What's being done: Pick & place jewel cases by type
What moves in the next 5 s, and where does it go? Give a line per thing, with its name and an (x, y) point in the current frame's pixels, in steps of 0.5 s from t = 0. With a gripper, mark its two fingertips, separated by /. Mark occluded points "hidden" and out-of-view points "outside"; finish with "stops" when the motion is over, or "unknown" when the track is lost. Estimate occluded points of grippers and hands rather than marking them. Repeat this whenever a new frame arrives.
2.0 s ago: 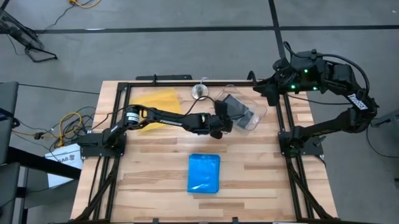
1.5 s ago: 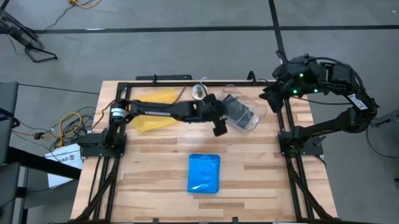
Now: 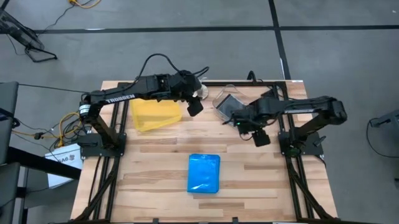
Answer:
clear plastic bin: (239, 110) (238, 110) (238, 110) (236, 107) (236, 103) (237, 100) (239, 103) (242, 108) (248, 109) stops
black jewel case: (234, 112) (234, 112) (234, 112) (232, 110) (234, 106) (237, 103) (238, 108) (240, 116) (246, 118) stops
robot's left gripper: (198, 90)/(202, 98) (193, 84)/(197, 92) (191, 83)/(195, 91) (191, 83)/(195, 91) (186, 80)/(191, 88) (183, 78)/(188, 85) (183, 78)/(188, 85) (183, 78)/(188, 85) (183, 77)/(188, 86) (183, 78)/(188, 87) (189, 103)/(191, 110)
robot's right gripper: (255, 134)/(252, 125) (248, 137)/(247, 129) (248, 134)/(248, 132) (242, 132)/(242, 131) (232, 126)/(232, 126) (229, 124)/(229, 124) (230, 127)/(230, 127) (231, 130)/(231, 130) (234, 128)/(235, 128) (230, 125)/(236, 121) (222, 131)/(229, 125)

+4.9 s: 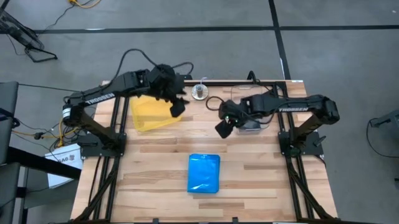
blue jewel case: (204, 172) (204, 172) (204, 172) (204, 172) (204, 172) (203, 172) (203, 172) (202, 172) (196, 171) (189, 170) (185, 168)
blue jewel case: (203, 174) (203, 174) (203, 174) (203, 174) (203, 174) (203, 174) (203, 174) (203, 174) (199, 174) (195, 175) (194, 175)
robot's left gripper: (187, 96)/(190, 104) (186, 137)/(188, 142) (183, 161)/(187, 165) (184, 172)/(190, 175) (184, 170)/(190, 173) (184, 168)/(190, 170) (186, 164)/(191, 167) (186, 165)/(191, 167) (186, 165)/(192, 167) (188, 165)/(193, 167) (190, 168)/(192, 168)
robot's right gripper: (223, 127)/(231, 122) (226, 154)/(232, 146) (229, 167)/(230, 167) (225, 168)/(225, 168) (221, 173)/(221, 173) (216, 171)/(216, 171) (209, 165)/(209, 165) (216, 167)/(216, 167) (214, 172)/(214, 172) (201, 172)/(201, 172) (204, 171)/(204, 171)

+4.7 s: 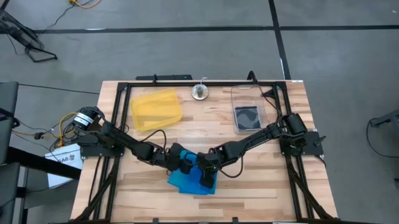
blue jewel case: (186, 169) (185, 168) (184, 157) (186, 131) (173, 95) (171, 90) (175, 102) (170, 107) (164, 108) (164, 106) (168, 98)
robot's left gripper: (189, 166)/(193, 167) (190, 168)/(190, 168) (189, 157)/(189, 157) (186, 130)/(186, 130) (173, 96)/(173, 96) (171, 90)/(171, 90) (179, 101)/(179, 101) (170, 103)/(170, 103) (162, 106)/(162, 106) (163, 107)/(163, 107) (170, 111)/(170, 111)
robot's right gripper: (202, 172)/(202, 172) (208, 166)/(208, 166) (222, 146)/(222, 146) (227, 137)/(227, 137) (224, 128)/(224, 128) (224, 125)/(224, 125) (225, 130)/(225, 130) (226, 136)/(226, 136) stops

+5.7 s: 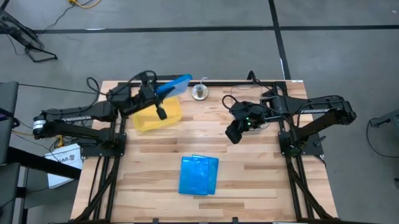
blue jewel case: (173, 86) (151, 77) (139, 76) (143, 87) (147, 98) (150, 107) (152, 110) hidden (145, 114) (139, 115) (135, 116)
robot's left gripper: (174, 87)/(174, 87) (151, 68)/(151, 68) (141, 68)/(141, 68) (142, 77)/(142, 77) (158, 99)/(158, 99) (165, 109)/(165, 109) (165, 113)/(165, 113) (161, 114)/(161, 114) (149, 106)/(149, 106) (138, 110)/(138, 110) (135, 110)/(135, 110)
robot's right gripper: (228, 129)/(228, 129) (227, 122)/(227, 122) (227, 119)/(227, 119) (227, 119)/(227, 119) (227, 119)/(227, 119) (226, 120)/(226, 120) (225, 125)/(225, 125) (223, 124)/(223, 124) (218, 126)/(218, 126) stops

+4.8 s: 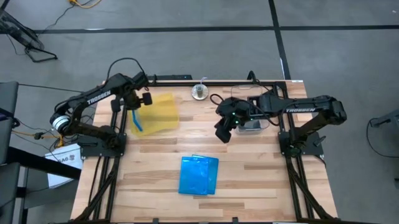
robot's left gripper: (135, 110)/(135, 110) (133, 109)/(133, 109) (129, 110)/(134, 109) (131, 108)/(136, 108) (140, 104)/(143, 105) (140, 106)/(141, 106) (138, 107)/(141, 108) (136, 107)/(142, 108) (133, 102)/(138, 103) (127, 90)/(133, 91) (124, 93)/(130, 94)

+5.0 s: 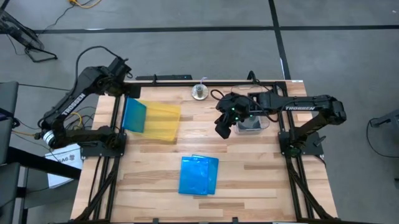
yellow plastic bin: (154, 120) (154, 120) (154, 120) (154, 120) (154, 120) (154, 120) (154, 120) (154, 120) (154, 118) (155, 114) (155, 110)
robot's left gripper: (124, 93)/(130, 94) (143, 96)/(147, 97) (151, 115)/(155, 118) (151, 128)/(154, 133) (148, 134)/(151, 138) (148, 153)/(149, 154) (152, 158)/(152, 158) (146, 150)/(146, 150) (151, 145)/(151, 145) (158, 134)/(158, 134) (161, 124)/(161, 124)
robot's right gripper: (215, 123)/(215, 123) (216, 123)/(216, 123) (223, 133)/(223, 133) (209, 143)/(209, 143) (189, 148)/(189, 148) (196, 136)/(196, 136) (211, 121)/(211, 121) (220, 115)/(220, 115) (221, 115)/(221, 115) (221, 114)/(221, 114) (222, 110)/(222, 110)

